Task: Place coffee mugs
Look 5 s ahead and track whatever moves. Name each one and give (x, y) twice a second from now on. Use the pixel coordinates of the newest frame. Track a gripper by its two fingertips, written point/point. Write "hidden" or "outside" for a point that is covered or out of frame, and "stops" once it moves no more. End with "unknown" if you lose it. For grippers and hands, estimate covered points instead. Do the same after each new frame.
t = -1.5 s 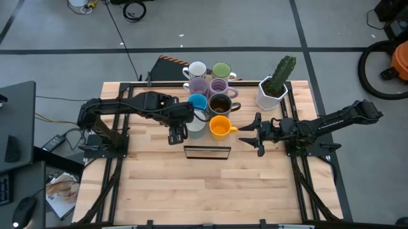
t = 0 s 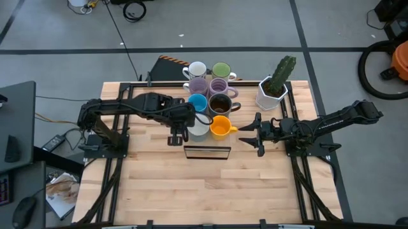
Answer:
robot's left gripper: (186, 124)/(186, 128) (186, 122)/(185, 129) (186, 117)/(185, 128) (186, 118)/(186, 129) (188, 121)/(187, 132) (184, 127)/(184, 136) (168, 127)/(169, 135) (164, 131)/(164, 139) (157, 135)/(156, 143) (152, 146)/(151, 153) (153, 145)/(151, 152)
robot's right gripper: (239, 138)/(239, 130) (239, 138)/(239, 130) (241, 140)/(241, 131) (248, 137)/(247, 128) (255, 138)/(253, 129) (257, 133)/(256, 125) (255, 129)/(255, 121) (255, 133)/(254, 125) stops

